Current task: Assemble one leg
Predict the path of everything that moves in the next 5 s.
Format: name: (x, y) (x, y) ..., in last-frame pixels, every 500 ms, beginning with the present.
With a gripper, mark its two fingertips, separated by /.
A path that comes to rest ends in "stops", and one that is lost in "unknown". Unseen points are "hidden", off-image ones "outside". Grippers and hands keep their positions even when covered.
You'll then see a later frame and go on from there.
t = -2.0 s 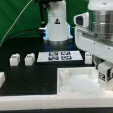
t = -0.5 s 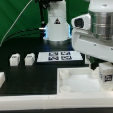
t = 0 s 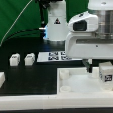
gripper: (93, 72)/outside (93, 73)/outside (100, 73)/(111, 72) (100, 72)/(111, 73) (102, 71)/(111, 75) (105, 70)/(111, 75) (102, 68)/outside (96, 70)/outside (92, 73)/outside (92, 75)/outside (98, 74)/(111, 72)

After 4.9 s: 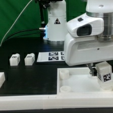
gripper: (94, 75)/outside (99, 74)/(110, 73) (99, 73)/(111, 74) (102, 71)/(111, 75) (104, 71)/(110, 76) (101, 68)/outside (98, 70)/outside (95, 72)/outside (95, 75)/outside (100, 74)/outside (102, 74)/(112, 72)

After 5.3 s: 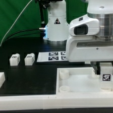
gripper: (100, 74)/(112, 73) (102, 72)/(112, 75) (103, 71)/(111, 76) (102, 69)/outside (99, 70)/outside (95, 73)/outside (95, 77)/outside (95, 77)/outside (100, 76)/(110, 75) (100, 76)/(110, 76) (100, 75)/(111, 77)

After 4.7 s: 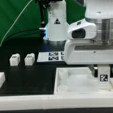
white table leg with markers: (104, 76) (105, 76) stops
gripper: (98, 76)/(109, 76) (102, 74)/(111, 77) (105, 73)/(111, 78) (106, 72)/(111, 80) (103, 70)/outside (97, 71)/outside (94, 73)/outside (94, 71)/outside (101, 72)/(112, 71) (101, 71)/(112, 72) (101, 70)/(110, 74)

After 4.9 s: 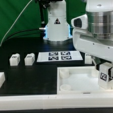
gripper: (101, 70)/(110, 73) (104, 69)/(108, 74) (105, 68)/(107, 75) (102, 67)/(111, 78) (97, 69)/outside (93, 72)/outside (94, 72)/outside (99, 72)/(110, 73) (101, 71)/(111, 74) (104, 70)/(110, 75) (106, 70)/(107, 75)

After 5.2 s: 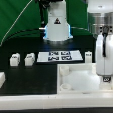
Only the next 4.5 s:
white square tabletop: (87, 78) (85, 81) (85, 81) (85, 81) (85, 81) (85, 81) (85, 81) (85, 81) (87, 79) (87, 77)
gripper: (107, 70)/(107, 75) (106, 68)/(108, 78) (100, 68)/outside (94, 71)/outside (91, 73)/outside (94, 74)/(112, 73) (98, 74)/(109, 73) (100, 72)/(110, 75) (105, 71)/(111, 75) (108, 70)/(109, 76)

